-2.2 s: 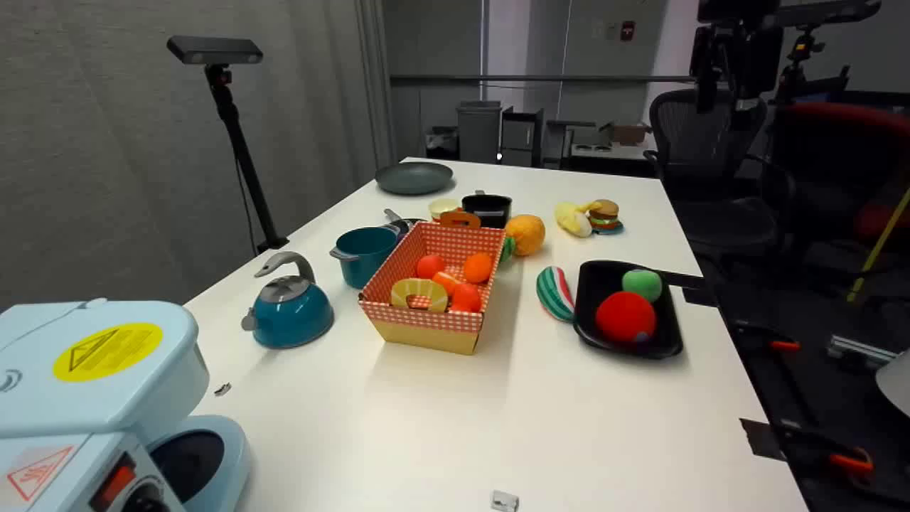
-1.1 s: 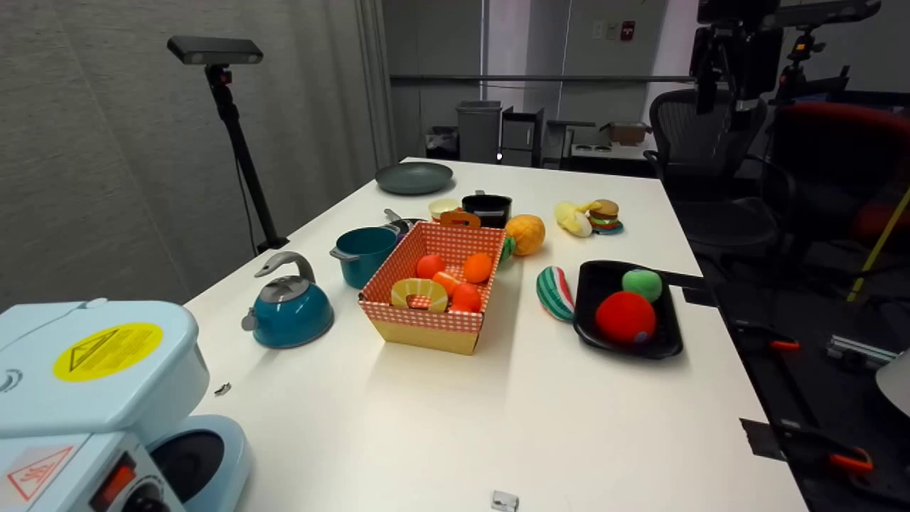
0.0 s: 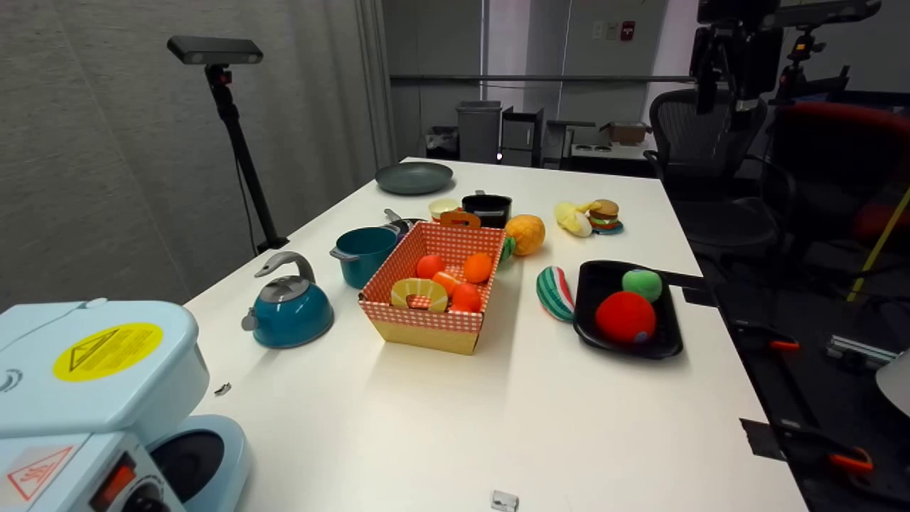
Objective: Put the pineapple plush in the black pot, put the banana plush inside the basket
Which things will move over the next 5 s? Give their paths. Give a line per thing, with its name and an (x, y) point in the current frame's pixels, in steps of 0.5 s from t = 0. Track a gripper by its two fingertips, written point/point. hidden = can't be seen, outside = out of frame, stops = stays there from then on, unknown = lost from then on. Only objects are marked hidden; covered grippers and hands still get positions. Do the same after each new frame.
gripper: (705, 114)/(735, 131) (705, 114)/(735, 131) (705, 114)/(735, 131) (705, 114)/(735, 131) (705, 114)/(735, 131) (705, 116)/(734, 133) (695, 122)/(718, 138) (658, 126)/(664, 141) (616, 137)/(610, 153) (573, 155)/(560, 171) (552, 173)/(535, 187)

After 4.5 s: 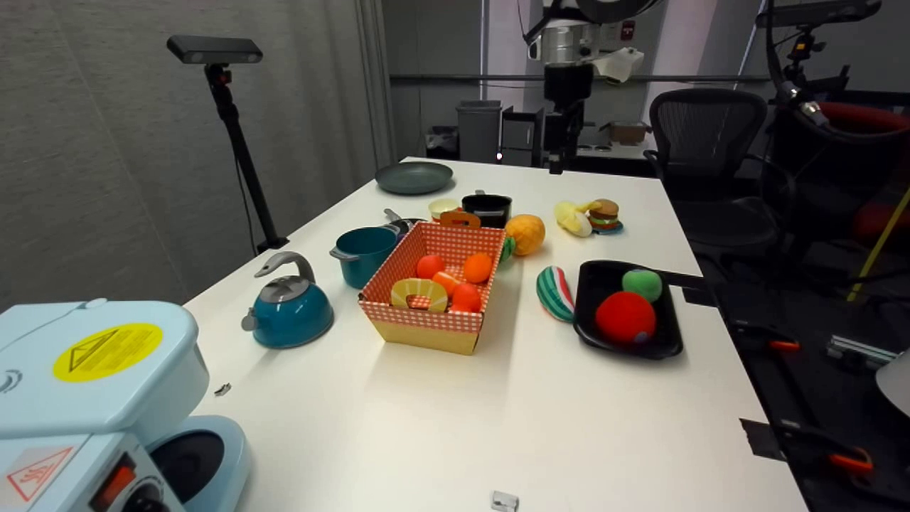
pineapple plush: (520, 238) (520, 238) (520, 238) (521, 238) (522, 238) (522, 240) (519, 236) (519, 217) (524, 179) (530, 159) (518, 159)
gripper: (571, 157)/(557, 172) (552, 174)/(534, 188) (540, 194)/(519, 209) (537, 213)/(512, 228) (538, 223)/(512, 238) (534, 234)/(516, 244) (525, 234)/(519, 237) (523, 216)/(518, 218) (528, 174)/(524, 175) (538, 154)/(533, 155) (525, 158)/(521, 159)

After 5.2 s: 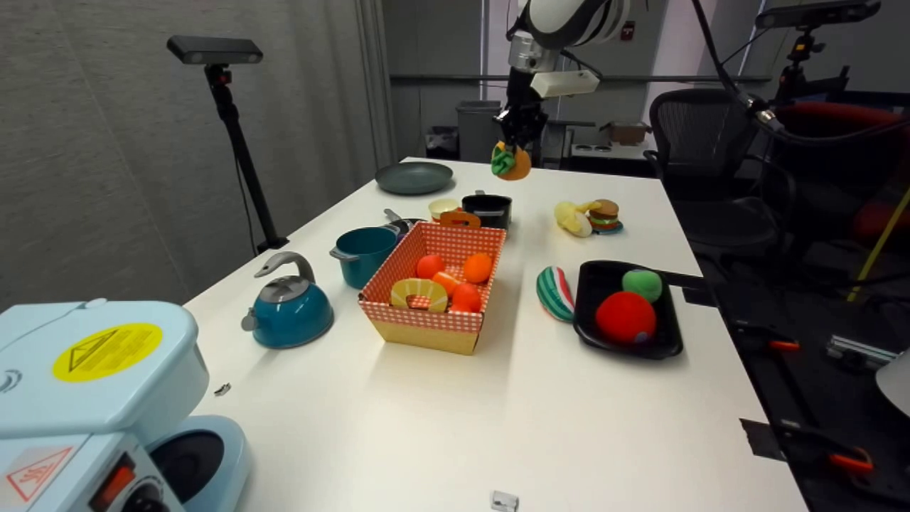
pineapple plush: (510, 161) (497, 173) (487, 188) (482, 197) stops
gripper: (516, 158)/(511, 159) (499, 167)/(494, 168) (499, 182)/(487, 186) (509, 185)/(482, 194) (511, 179)/(482, 188) (528, 188)/(499, 198) (553, 190)/(525, 200) (579, 186)/(550, 195) (596, 186)/(565, 192) (615, 183)/(583, 186) (620, 186)/(587, 189)

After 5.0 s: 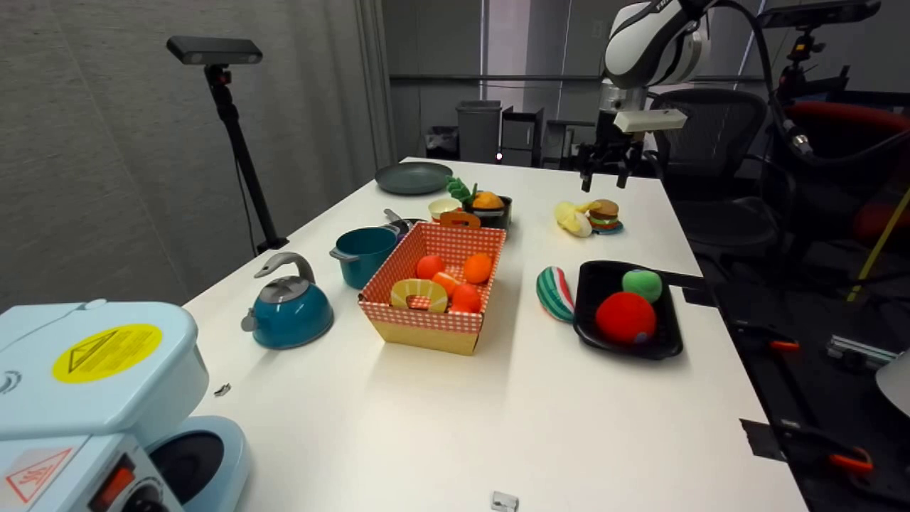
yellow banana plush: (574, 218) (574, 218) (574, 218) (574, 218) (574, 219) (566, 216) (555, 213) (527, 197) (492, 195) (465, 206) (481, 247)
gripper: (620, 186)/(587, 189) (596, 200)/(563, 202) (585, 198)/(553, 200) (585, 203)/(553, 205) (588, 209)/(555, 212) (575, 219)/(558, 220) (559, 214)/(556, 214) (533, 190)/(530, 190) (495, 194)/(492, 195) (474, 206)/(472, 208) (495, 241)/(487, 251)

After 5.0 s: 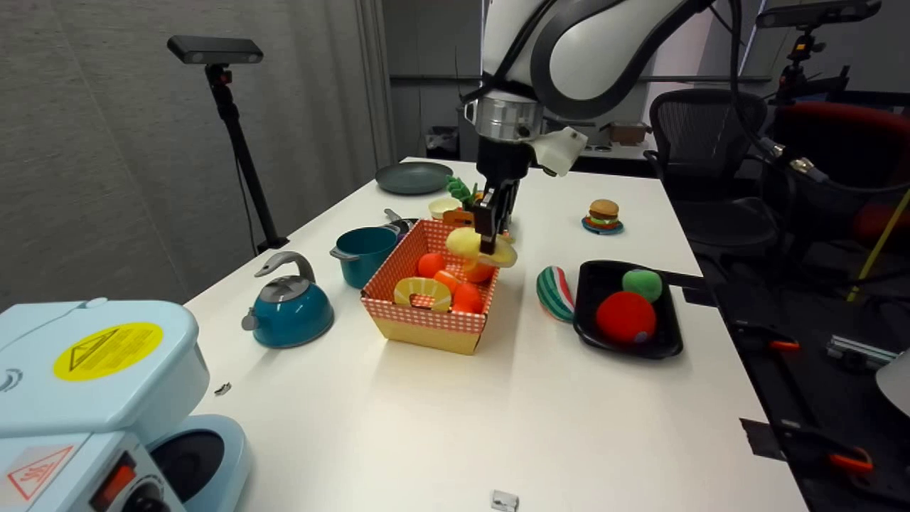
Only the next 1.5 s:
yellow banana plush: (481, 247) (491, 261) stops
gripper: (495, 241)/(487, 251) (509, 256)/(495, 280) stops

